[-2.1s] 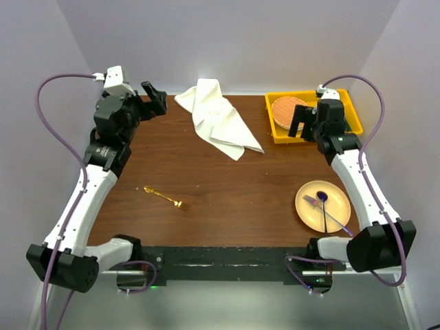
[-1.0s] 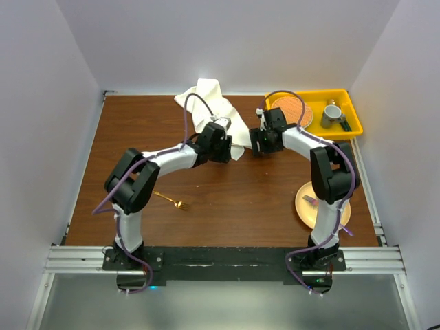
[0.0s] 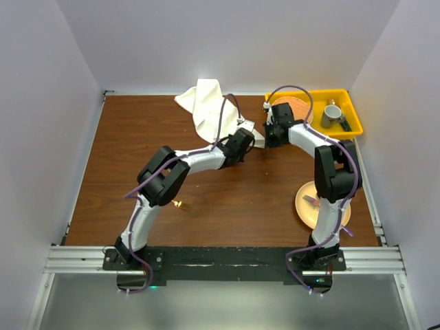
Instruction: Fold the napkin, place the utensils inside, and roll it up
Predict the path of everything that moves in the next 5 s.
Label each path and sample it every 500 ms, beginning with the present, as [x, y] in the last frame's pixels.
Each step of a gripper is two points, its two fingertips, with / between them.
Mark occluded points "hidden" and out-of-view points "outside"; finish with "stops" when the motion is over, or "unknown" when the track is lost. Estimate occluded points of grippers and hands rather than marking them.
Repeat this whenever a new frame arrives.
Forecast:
white cloth napkin: [218, 120] [217, 116] [202, 129] [193, 146] [195, 151] stops
robot's left gripper: [236, 153]/[236, 153] [174, 105]/[174, 105] [93, 75]/[93, 75] [133, 63]/[133, 63] [144, 84]/[158, 86] [148, 76]/[170, 72] [148, 147]/[168, 145] [135, 147]/[157, 142] [131, 161]/[148, 151] stops
robot's right gripper: [266, 146]/[266, 146] [275, 115]/[276, 114] [303, 92]/[304, 92] [261, 93]/[261, 93] [248, 112]/[265, 108] [236, 132]/[256, 126] [194, 198]/[209, 185] [189, 211]/[204, 199] [211, 185]/[223, 180] [190, 218]/[204, 210] [183, 208]/[196, 205]

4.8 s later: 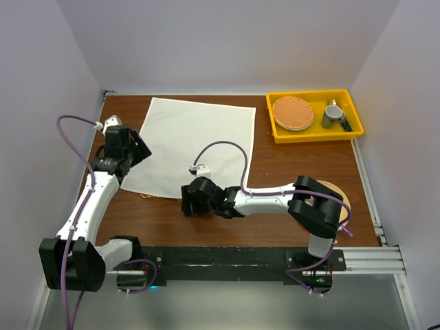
gold fork: [166, 197] [166, 197] [163, 197] [161, 196] [162, 198] [161, 218] [163, 225] [166, 229] stops
robot's left gripper: [132, 159]/[147, 150] [131, 158]/[146, 149] [130, 158]/[145, 149] [131, 156]/[146, 147] [132, 156]/[147, 147] [132, 157]/[147, 149] [133, 160]/[148, 151] [134, 165]/[150, 155] [133, 168]/[148, 158] [121, 178]/[130, 167] [117, 186]/[126, 176]
robot's right gripper: [182, 208]/[197, 204] [183, 202]/[194, 201] [182, 197]/[189, 197] [180, 193]/[186, 195] [181, 193]/[182, 193] [183, 213]/[183, 213] [187, 220]/[187, 220] [184, 216]/[198, 220] [214, 191]/[234, 189] [236, 183]/[239, 182] [244, 197]/[247, 197]

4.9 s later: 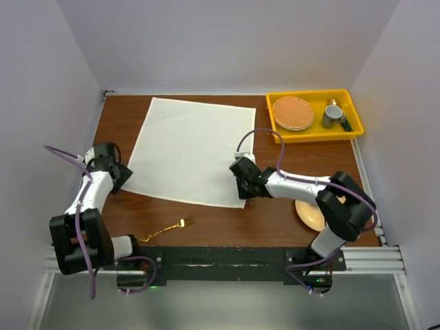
white cloth napkin: [195, 152] [198, 155] [200, 157] [200, 157] [199, 157] [200, 157] [211, 149] [215, 147] [219, 144] [221, 143] [222, 141]
robot's left gripper: [119, 187]/[127, 177] [107, 184]/[117, 172] [77, 166]/[87, 150] [79, 171]/[89, 155] [80, 172]/[91, 156] [80, 172]/[91, 156] [84, 169]/[95, 154] [94, 163]/[106, 149] [99, 160]/[110, 147] [102, 159]/[113, 147] [103, 159]/[114, 146]
robot's right gripper: [241, 195]/[244, 194] [230, 190]/[243, 185] [141, 194]/[151, 184] [129, 197]/[135, 190] [127, 205]/[131, 196] [129, 197]/[129, 197] [160, 127]/[160, 127] [216, 117]/[216, 117] [235, 118]/[235, 118] [243, 111]/[243, 111] [250, 108]/[250, 108]

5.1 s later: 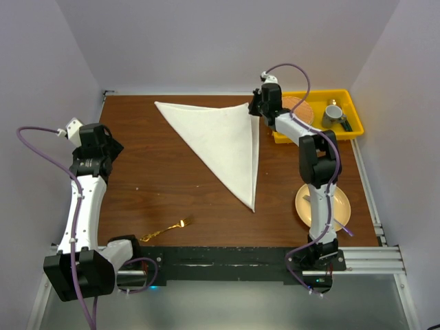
white cloth napkin: [222, 141] [223, 140] [224, 138] [224, 138] [225, 139] [226, 139] [227, 139] [227, 139] [226, 142] [220, 146] [216, 149]
robot's left gripper: [103, 159]/[115, 146] [104, 159]/[116, 147] [105, 160]/[116, 147] [105, 159]/[116, 146] [110, 159]/[121, 147] [112, 158]/[124, 147] [137, 143]/[146, 136] [182, 116]/[183, 116] [189, 118]/[189, 118] [167, 145]/[167, 145] [198, 142]/[203, 140]
robot's right gripper: [250, 107]/[250, 107] [252, 107]/[252, 107] [253, 100]/[253, 100] [253, 102]/[253, 102] [255, 106]/[255, 106] [259, 108]/[259, 108] [251, 109]/[265, 109] [212, 146]/[219, 144] [216, 167]/[222, 165] [224, 185]/[236, 180] [263, 189]/[279, 190]

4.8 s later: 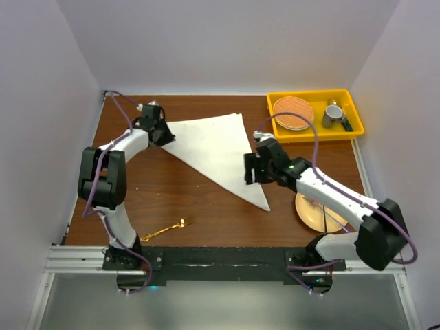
robot's left gripper: [172, 141]/[174, 140] [231, 153]/[235, 153] [247, 162]/[250, 162] [247, 161]/[250, 161] [248, 162]/[251, 162] [236, 146]/[238, 146] [180, 123]/[183, 122] [151, 125]/[152, 124] [144, 123]/[147, 121] [179, 135]/[188, 136] [186, 196]/[197, 202]
robot's right gripper: [245, 179]/[262, 176] [263, 198]/[276, 199] [258, 197]/[267, 198] [260, 203]/[265, 203] [263, 212]/[265, 213] [258, 196]/[268, 198] [264, 211]/[266, 212] [261, 204]/[263, 204] [262, 205]/[265, 206] [244, 186]/[262, 185] [245, 192]/[263, 189]

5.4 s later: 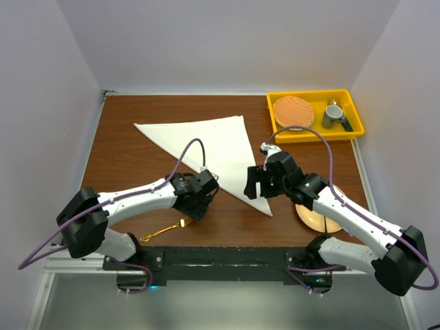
gold fork: [166, 230] [179, 210] [192, 190] [205, 170] [216, 162] [218, 168] [224, 157] [242, 147] [242, 148] [238, 150] [231, 150]
robot's left gripper: [185, 211]/[198, 218] [186, 219]/[195, 225] [194, 208]/[195, 208] [220, 154]/[220, 154] [223, 144]/[223, 144] [219, 153]/[219, 153] [210, 118]/[218, 123] [224, 130]/[239, 132] [225, 132]/[240, 134] [227, 131]/[242, 134] [232, 132]/[237, 133]
robot's right gripper: [245, 192]/[263, 188] [244, 193]/[262, 189] [244, 194]/[262, 191] [233, 200]/[248, 191] [226, 171]/[235, 158] [220, 185]/[218, 170] [219, 168]/[219, 168] [240, 155]/[240, 155] [236, 161]/[236, 161] [232, 165]/[232, 164] [226, 165]/[227, 165]

